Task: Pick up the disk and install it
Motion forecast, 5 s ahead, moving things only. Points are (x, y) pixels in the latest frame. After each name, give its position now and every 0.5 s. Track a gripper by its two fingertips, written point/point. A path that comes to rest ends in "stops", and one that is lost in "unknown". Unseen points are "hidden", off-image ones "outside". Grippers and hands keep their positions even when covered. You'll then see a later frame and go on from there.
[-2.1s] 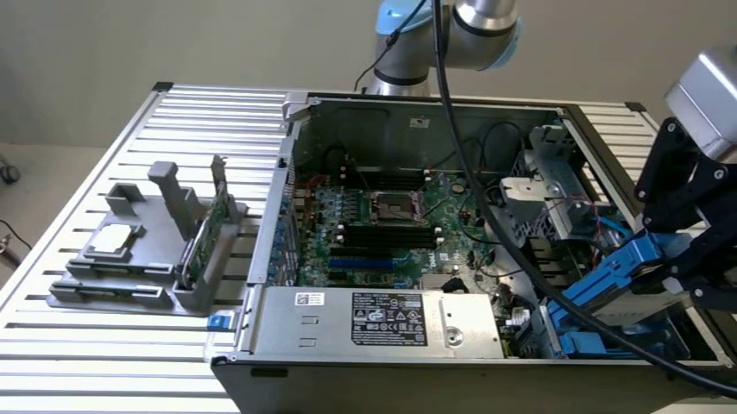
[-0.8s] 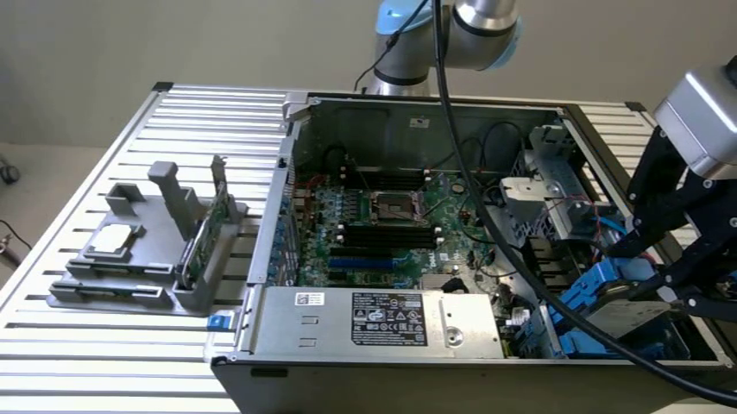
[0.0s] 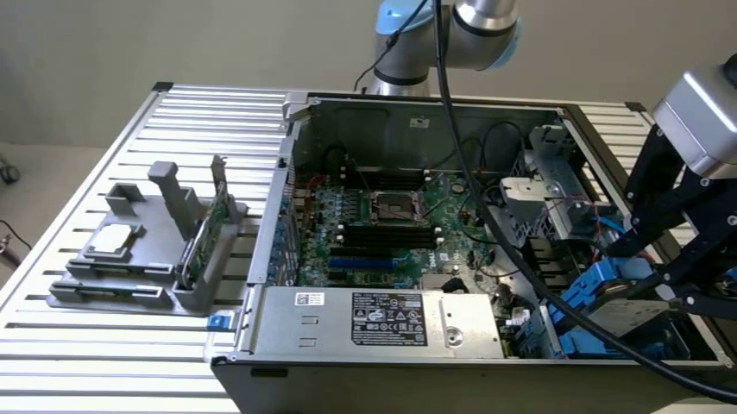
hard disk in blue caddy: (600, 308) (592, 318) (586, 327) stops
gripper: (617, 263)/(636, 301) (627, 252)/(647, 291) (628, 251)/(649, 290) (631, 251)/(652, 290) (634, 255)/(654, 291) (637, 272)/(643, 281) (636, 281)/(637, 281) (632, 285)/(632, 286) (626, 290)/(626, 291) (620, 295)/(621, 296) (614, 300)/(615, 301)

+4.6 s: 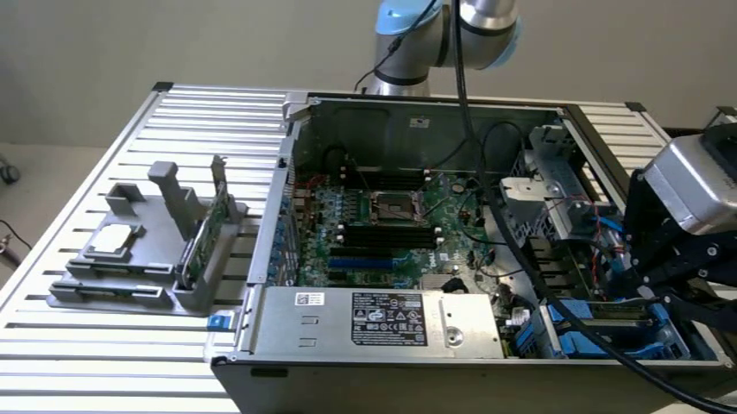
gripper: (619, 296)/(619, 297) (613, 301)/(614, 301) (608, 304)/(608, 304) (606, 305)/(607, 306) (604, 308)/(605, 309) (602, 312)/(602, 313) (598, 316)/(599, 317) (602, 311)/(603, 312) (615, 300)/(615, 300) (620, 295)/(621, 295) (620, 295)/(621, 295)

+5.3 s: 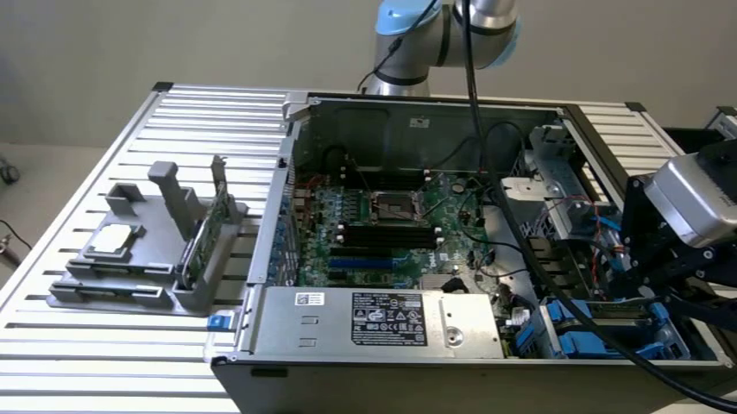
gripper: (620, 295)/(621, 295) (620, 295)/(621, 296) (616, 287)/(625, 303) (616, 287)/(626, 303) (618, 286)/(627, 302) (621, 285)/(629, 301) (624, 284)/(630, 300) (627, 282)/(633, 299) (631, 282)/(635, 298) (634, 281)/(637, 297) (638, 280)/(640, 296)

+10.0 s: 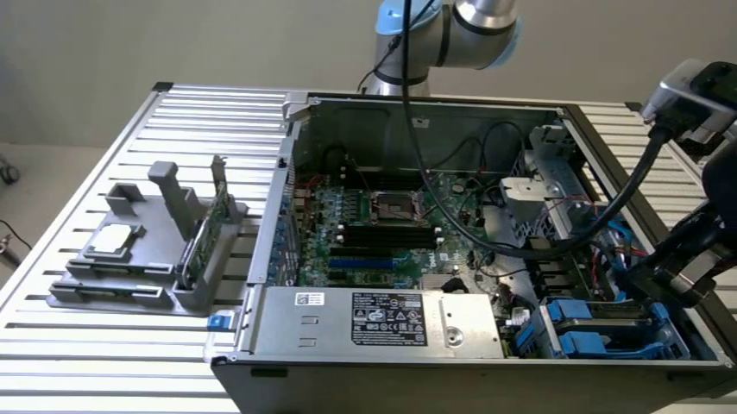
gripper: (638, 286)/(629, 296) (638, 287)/(628, 296) (638, 287)/(628, 296) (639, 288)/(627, 295) (639, 288)/(627, 295) (640, 289)/(627, 295) (642, 290)/(627, 295) (643, 291)/(628, 294) (645, 292)/(630, 294) stops

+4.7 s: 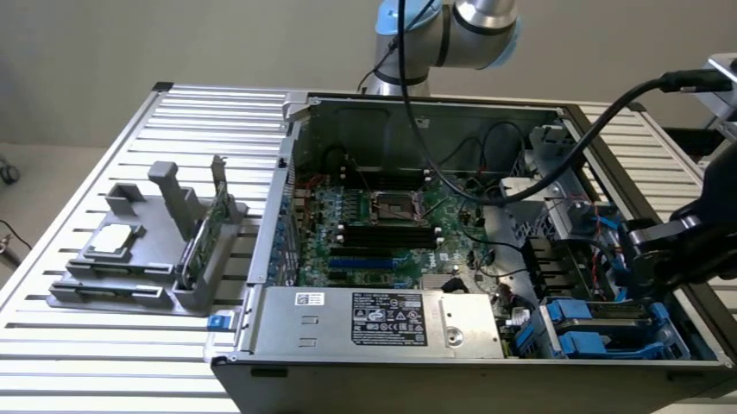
gripper: (649, 293)/(632, 294) (652, 294)/(634, 294) (654, 296)/(636, 295) (657, 297)/(638, 295) (659, 298)/(640, 295) (661, 301)/(642, 296) (662, 303)/(643, 298) (668, 304)/(648, 298) (670, 304)/(650, 299) (669, 307)/(650, 300) (663, 309)/(644, 301)

